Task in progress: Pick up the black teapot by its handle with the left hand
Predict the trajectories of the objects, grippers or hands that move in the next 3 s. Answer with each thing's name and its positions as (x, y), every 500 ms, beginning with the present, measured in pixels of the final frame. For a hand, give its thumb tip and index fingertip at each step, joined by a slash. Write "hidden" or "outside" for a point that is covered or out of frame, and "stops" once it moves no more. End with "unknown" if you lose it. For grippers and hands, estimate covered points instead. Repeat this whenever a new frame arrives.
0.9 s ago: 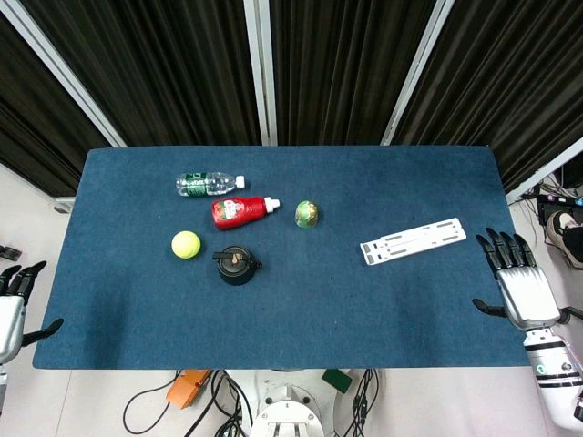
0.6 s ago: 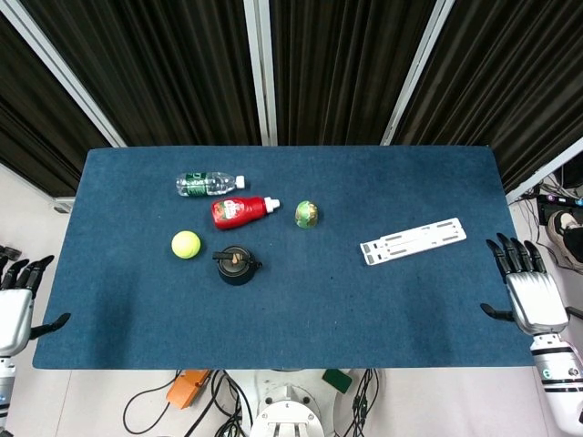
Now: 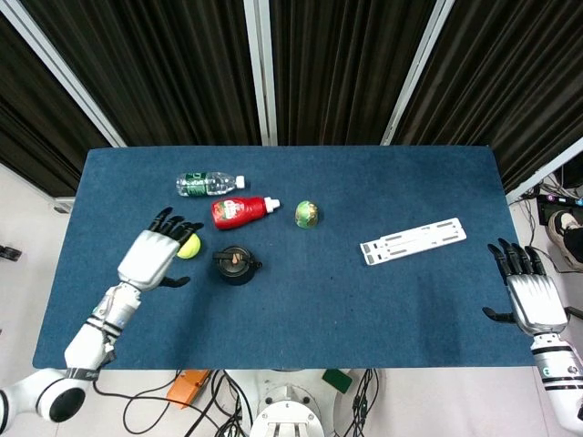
black teapot: (237, 265) (237, 265) (237, 265) (237, 265) (238, 266) (228, 275) (216, 258)
left robot hand: (189, 279)/(203, 225) (221, 281)/(232, 237) (235, 285)/(245, 245) (240, 290)/(248, 254) (246, 294)/(250, 264) (261, 284)/(243, 266) (247, 259)/(224, 245)
right robot hand: (483, 310)/(488, 245) (488, 311)/(495, 247) (492, 313)/(500, 249) (494, 313)/(503, 249) (496, 313)/(507, 249) (498, 311)/(510, 248) (500, 311)/(512, 248)

